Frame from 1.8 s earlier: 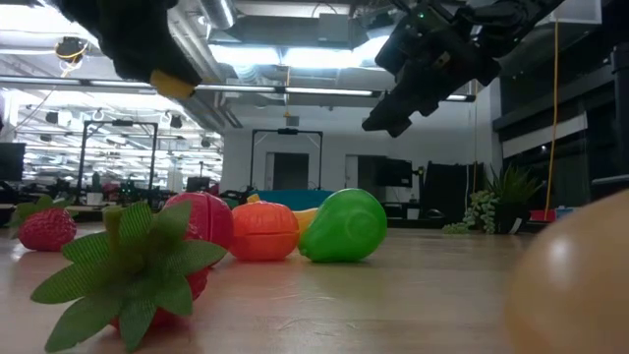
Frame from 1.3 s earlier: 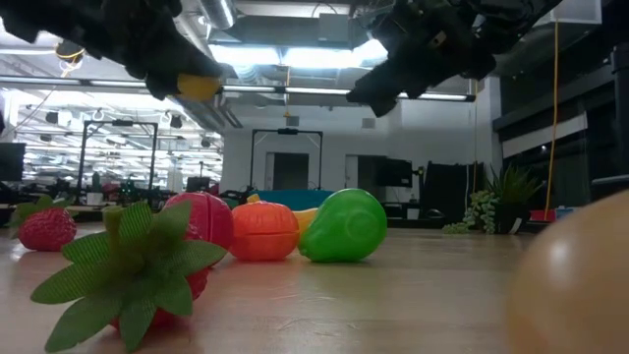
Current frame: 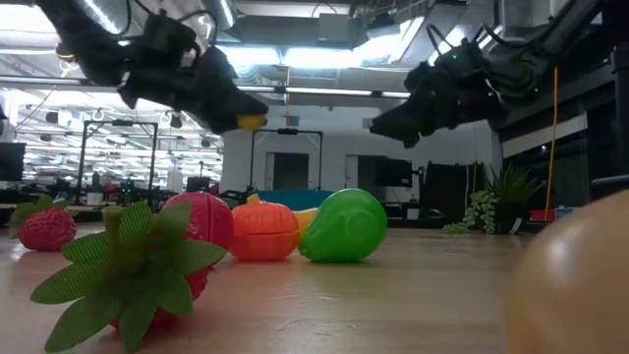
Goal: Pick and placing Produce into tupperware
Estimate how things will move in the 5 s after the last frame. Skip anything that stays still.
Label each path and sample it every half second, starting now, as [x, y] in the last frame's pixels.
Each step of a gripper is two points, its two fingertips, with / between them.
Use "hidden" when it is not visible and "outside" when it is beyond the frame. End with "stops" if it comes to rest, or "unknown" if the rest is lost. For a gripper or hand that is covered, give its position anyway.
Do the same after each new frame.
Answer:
yellow toy fruit: [252, 117] [290, 143] [294, 156] [284, 156] [280, 154] [278, 165] [281, 180] [282, 194] hidden hidden hidden
robot's left gripper: [269, 122]/[269, 112] [306, 149]/[311, 143] [302, 164]/[309, 162] [291, 161]/[297, 160] [286, 160]/[292, 159] [282, 177]/[288, 177] [290, 190]/[295, 189] [290, 204]/[294, 205] [290, 205]/[295, 205] [292, 204]/[298, 205] [276, 174]/[280, 182]
robot's right gripper: [373, 122]/[370, 130] [380, 139]/[377, 146] [384, 156]/[382, 162] [385, 157]/[383, 163] stops

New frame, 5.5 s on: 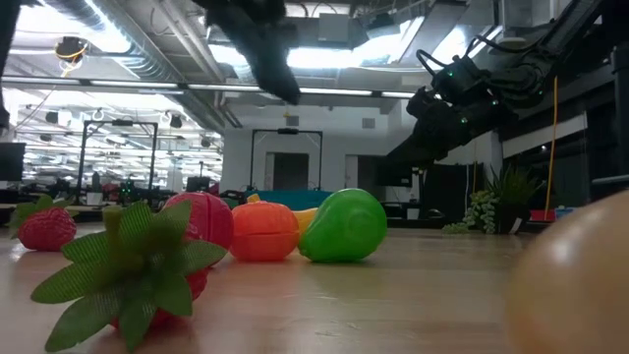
robot's left gripper: [296, 102]/[299, 95] [253, 102]/[253, 93] [206, 110]/[201, 100] [192, 118]/[183, 105] [188, 113]/[175, 98] [179, 124]/[162, 110] [174, 132]/[155, 120] stops
robot's right gripper: [384, 160]/[383, 165] [382, 158]/[380, 163] [365, 133]/[360, 139] [360, 76]/[353, 85] [372, 30]/[353, 65] [342, 67]/[329, 105] [336, 115]/[323, 149] [338, 190]/[325, 206] [339, 218]/[325, 228] [354, 237]/[338, 241] [349, 249]/[334, 251]

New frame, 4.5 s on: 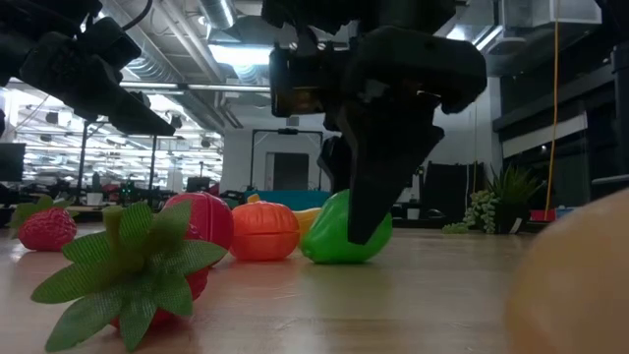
green toy pear: [349, 227] [346, 227] [343, 226] [341, 201] [341, 159] [347, 116] [383, 68] [399, 77] [416, 85] [428, 93] [424, 97]
robot's left gripper: [173, 133]/[155, 121] [173, 133]/[155, 121] [169, 140]/[150, 130] [169, 140]/[150, 130] [169, 140]/[150, 130] [166, 144]/[147, 134] stops
robot's right gripper: [354, 237]/[338, 241] [349, 249]/[334, 251] [345, 253]/[333, 254] [345, 251]/[335, 253] [329, 232]/[328, 236] [340, 118]/[342, 128] [374, 81]/[379, 90] [386, 88]/[390, 102] [400, 83]/[396, 100] [411, 89]/[401, 102] [413, 90]/[400, 104]

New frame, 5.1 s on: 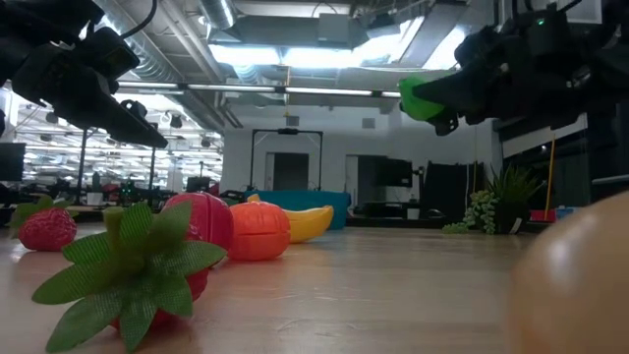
green toy pear: [424, 98] [399, 114] [350, 136] [339, 148] [328, 161] [325, 172] [324, 182] [322, 193] [323, 195] stops
robot's right gripper: [410, 94]/[399, 107] [389, 115]/[382, 124] [341, 133]/[336, 141] [320, 149]/[319, 156] [322, 162]/[322, 168] [318, 181]/[319, 186] [316, 195]/[317, 200] stops

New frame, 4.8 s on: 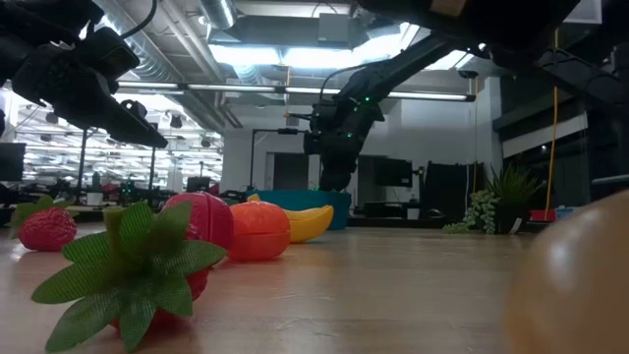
robot's left gripper: [166, 145]/[146, 135] [166, 145]/[146, 135] [167, 145]/[148, 136] [169, 146]/[155, 139] [169, 146]/[155, 139] [171, 143]/[157, 136] [178, 133]/[169, 116] [175, 119]/[159, 100] [148, 125]/[116, 108] [113, 150]/[54, 140] [91, 185]/[20, 179]
robot's right gripper: [319, 195]/[320, 202] [314, 193]/[317, 202] [306, 148]/[309, 160] [298, 137]/[300, 151] [299, 67]/[298, 86] [355, 58]/[353, 77] [409, 54]/[398, 75] [413, 66]/[402, 87] [413, 66]/[402, 87] [414, 74]/[403, 98] [411, 94]/[401, 116]

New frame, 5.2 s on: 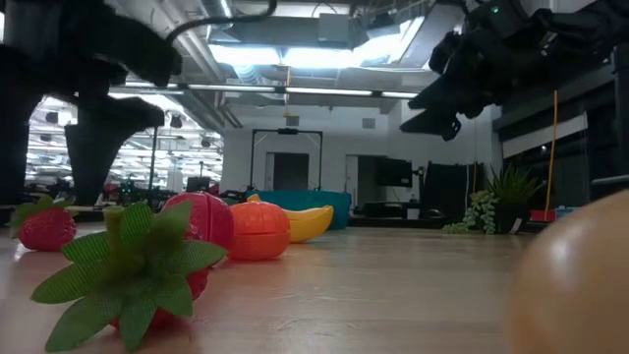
red toy strawberry: [45, 226] [45, 226] [35, 227] [42, 220] [85, 169] [132, 88] [152, 80] [177, 93] [205, 105] [232, 117] [271, 130]
robot's left gripper: [88, 204]/[16, 205] [78, 240]/[1, 253] [63, 244]/[11, 255] [50, 247]/[18, 254] [97, 187]/[77, 187] [154, 83]/[146, 79] [167, 100]/[162, 95] [192, 98]/[185, 90] [208, 103]/[201, 94] [240, 126]/[239, 120] [284, 138]/[284, 133]
robot's right gripper: [408, 106]/[400, 129] [407, 128]/[398, 150] [410, 126]/[399, 149] [414, 122]/[401, 147] [415, 121]/[401, 147] [416, 121]/[402, 147] [422, 118]/[404, 144] [422, 113]/[401, 138] [419, 109]/[397, 132] [413, 97]/[390, 118] [413, 97]/[390, 118]

